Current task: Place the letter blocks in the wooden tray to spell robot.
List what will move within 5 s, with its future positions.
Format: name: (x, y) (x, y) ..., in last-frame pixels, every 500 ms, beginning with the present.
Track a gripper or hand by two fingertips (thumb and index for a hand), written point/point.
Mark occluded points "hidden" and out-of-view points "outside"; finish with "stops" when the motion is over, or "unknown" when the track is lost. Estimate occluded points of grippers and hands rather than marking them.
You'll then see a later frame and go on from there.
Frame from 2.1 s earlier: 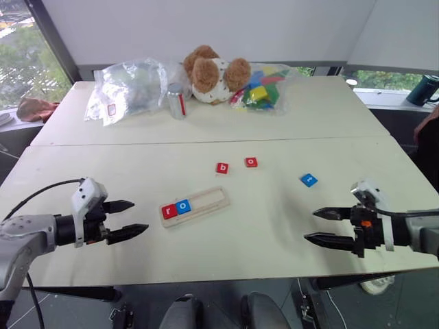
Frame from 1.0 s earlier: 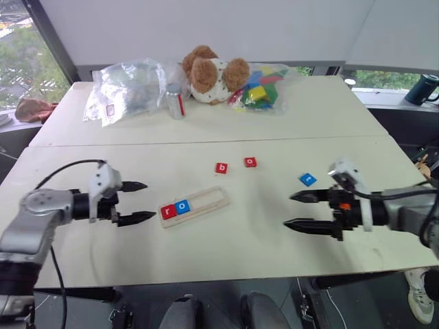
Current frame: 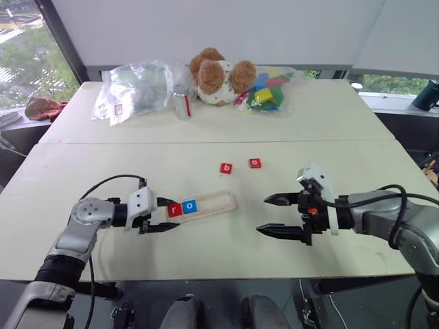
wooden tray: (201, 207) (212, 203) (221, 199) (216, 199) (215, 199) (212, 199) (211, 199) (212, 199) (215, 199) (216, 198) (219, 199)
red letter r block: (175, 210) (187, 202) (197, 196) (192, 196) (190, 197) (187, 198) (186, 198) (187, 197) (189, 196) (191, 196) (194, 196)
blue letter o block: (189, 206) (201, 201) (211, 196) (206, 196) (204, 196) (201, 197) (200, 197) (201, 196) (203, 196) (205, 196) (208, 196)
red letter b block: (226, 168) (226, 168) (223, 168) (218, 168) (216, 168) (212, 169) (212, 169) (233, 175) (279, 193) (291, 210) (295, 212)
red letter o block: (255, 163) (255, 163) (252, 162) (247, 161) hidden (242, 161) (241, 161) (241, 161) (244, 161) (246, 162) (249, 162)
blue letter t block: hidden hidden (311, 181) hidden (302, 178) (298, 177) (297, 176) (296, 176) hidden (302, 179) (307, 180)
left gripper: (177, 203)/(180, 224) (190, 195)/(190, 219) (192, 186)/(189, 213) (149, 169)/(153, 194) (131, 160)/(145, 180) (135, 166)/(150, 186) (134, 165)/(150, 185) (151, 167)/(164, 190) (186, 174)/(192, 203) (186, 179)/(191, 207) (184, 187)/(185, 218)
right gripper: (263, 201)/(256, 228) (285, 192)/(271, 214) (290, 177)/(269, 192) (242, 157)/(219, 165) (226, 161)/(203, 167) (221, 163)/(202, 166) (220, 165)/(205, 168) (239, 172)/(226, 175) (284, 187)/(267, 190) (301, 196)/(278, 201) (308, 187)/(295, 213)

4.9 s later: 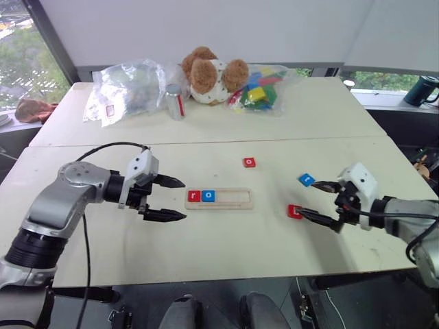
wooden tray: (219, 199) (219, 199) (220, 198) (222, 198) (220, 198) (218, 198) (218, 196) (218, 192) (216, 191) stops
blue letter o block: (208, 196) (209, 196) (209, 196) (211, 195) (209, 195) (208, 195) (208, 193) (207, 190) (206, 188) stops
red letter b block: (295, 212) (296, 212) (257, 195) (224, 186) (223, 190) (222, 193) (222, 193) (222, 189) (219, 186) stops
left gripper: (186, 186)/(187, 217) (176, 193)/(177, 223) (163, 191)/(167, 220) (154, 190)/(159, 218) (155, 192)/(161, 220) (156, 193)/(163, 220) (156, 190)/(164, 217) (157, 190)/(164, 216) (157, 188)/(165, 215) (156, 177)/(165, 202) (157, 164)/(167, 188)
right gripper: (311, 184)/(296, 210) (298, 199)/(295, 225) (258, 185)/(256, 205) (223, 178)/(222, 192) (222, 182)/(222, 196) (221, 185)/(222, 199) (219, 186)/(221, 206) (219, 179)/(220, 205) (222, 167)/(220, 193) (244, 127)/(230, 147) (258, 151)/(238, 158)
human hand: outside outside outside outside outside outside outside outside outside (432, 184)/(435, 191) (422, 176)/(427, 182)

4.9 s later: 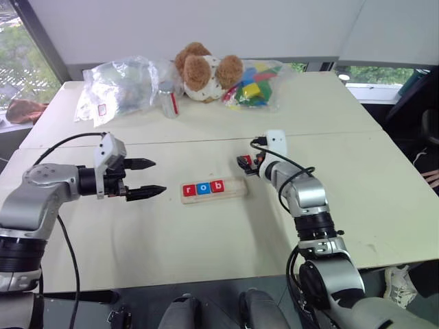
red letter o block: (246, 160) (244, 159) (274, 190) (282, 199) (281, 200) (280, 199) (251, 185) (236, 186) (234, 187) stops
blue letter t block: hidden (298, 176) (299, 176) (301, 178) (300, 178) (306, 179) (308, 180) hidden hidden (303, 177) (303, 177)
left gripper: (156, 163)/(167, 188) (160, 166)/(170, 191) (179, 170)/(187, 196) (181, 175)/(186, 202) (179, 188)/(180, 219) (173, 190)/(175, 221) (165, 185)/(168, 214) (163, 187)/(168, 216) (163, 186)/(169, 214) stops
right gripper: (259, 151)/(237, 158) (252, 154)/(239, 159) (280, 187)/(267, 190) (299, 174)/(278, 179) (292, 189)/(283, 212) (278, 187)/(276, 209) (248, 177)/(249, 193) (234, 178)/(236, 192) (232, 172)/(235, 192) (231, 166)/(235, 191) (230, 163)/(234, 190)
human hand: (422, 175)/(426, 180) (425, 183)/(430, 189) (430, 189)/(435, 196) outside outside outside outside outside outside outside outside

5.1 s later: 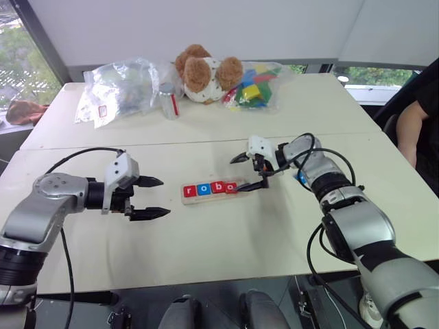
blue letter t block: (303, 177) (302, 177) hidden (305, 178) (308, 179) (305, 179) (302, 177) (301, 173) (274, 190) (275, 192) (277, 193)
left gripper: (164, 183)/(171, 211) (164, 182)/(171, 210) (164, 184)/(171, 211) (170, 180)/(177, 207) (179, 172)/(183, 202) (181, 175)/(183, 205) (181, 179)/(185, 208) (180, 180)/(185, 209) (183, 182)/(185, 212) (178, 184)/(180, 213) (167, 185)/(170, 214)
right gripper: (230, 162)/(234, 189) (230, 169)/(233, 195) (227, 165)/(229, 191) (244, 156)/(244, 186) (308, 151)/(284, 163) (315, 171)/(292, 175) (309, 175)/(287, 174) (307, 174)/(292, 172) (281, 187)/(266, 195) (278, 185)/(258, 196) (276, 181)/(271, 203)

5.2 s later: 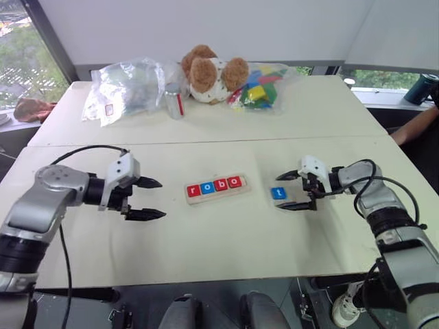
blue letter t block: (279, 193) (265, 179) (250, 175) (241, 179) (238, 179) (238, 178) (237, 178) (237, 178) (239, 180) stops
left gripper: (163, 186)/(167, 214) (161, 189)/(166, 217) (163, 189)/(169, 217) (163, 190)/(170, 218) (163, 190)/(170, 218) (164, 189)/(171, 216) (166, 187)/(174, 214) stops
right gripper: (276, 179)/(276, 206) (264, 171)/(264, 187) (250, 167)/(249, 181) (241, 172)/(242, 185) (238, 172)/(239, 186) (237, 169)/(239, 187) (236, 165)/(238, 190) (235, 169)/(237, 193) (233, 174)/(237, 199) stops

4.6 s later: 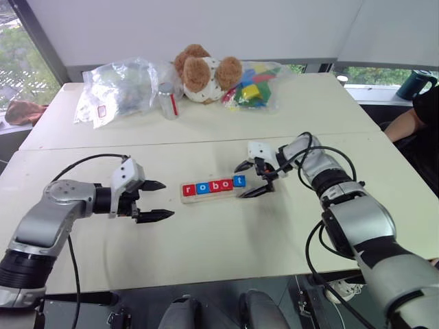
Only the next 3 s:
right gripper: (234, 171)/(239, 197) (235, 175)/(240, 201) (246, 159)/(245, 184) (258, 142)/(250, 167) (262, 152)/(251, 175) (255, 157)/(244, 180) (252, 159)/(241, 182)

